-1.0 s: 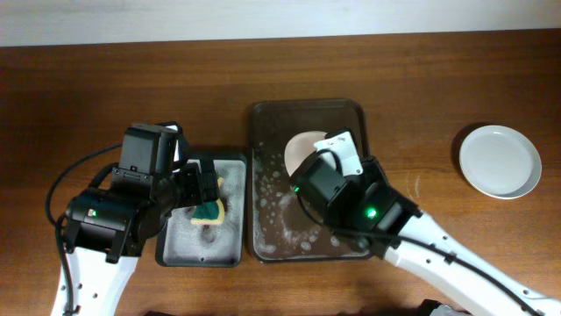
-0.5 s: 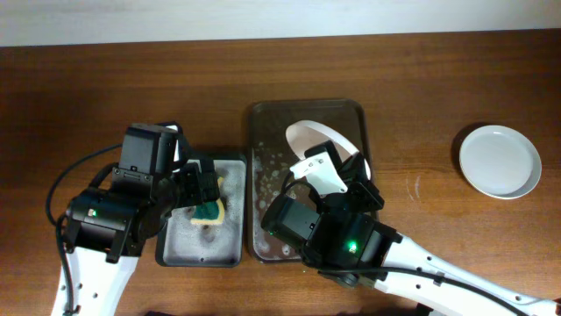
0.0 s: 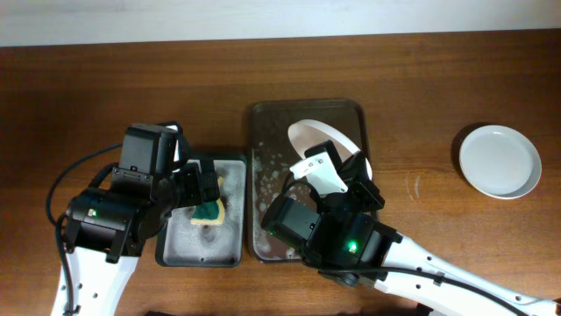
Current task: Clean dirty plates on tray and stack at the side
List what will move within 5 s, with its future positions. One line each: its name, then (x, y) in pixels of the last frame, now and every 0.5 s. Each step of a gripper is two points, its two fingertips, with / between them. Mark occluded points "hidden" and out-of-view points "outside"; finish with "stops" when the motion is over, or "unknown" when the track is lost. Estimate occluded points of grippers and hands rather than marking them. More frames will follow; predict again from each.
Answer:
pale pink plate: (330, 154) (334, 154) (330, 154) (485, 123) (496, 150) (501, 162) (480, 167) (450, 174) stops
robot's right gripper: (360, 155)/(360, 155) (362, 153)/(362, 153) (360, 154)/(360, 154) (515, 151)/(515, 151) (526, 145)/(540, 167) (486, 155)/(486, 155) (447, 178)/(447, 179) (404, 121)/(423, 123) (380, 171)/(436, 152) (401, 191)/(448, 192) (395, 189)/(440, 190)

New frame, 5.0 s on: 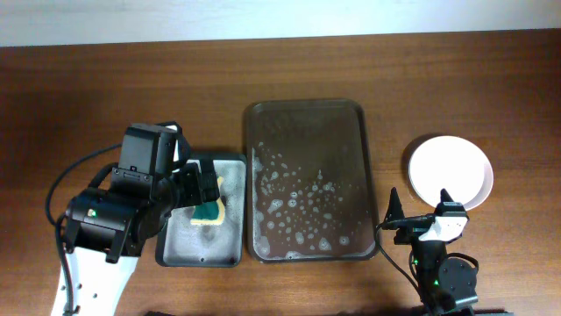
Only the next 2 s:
robot's left gripper: (162, 180)/(212, 172) (123, 191)/(171, 183) (145, 203)/(187, 196) stops

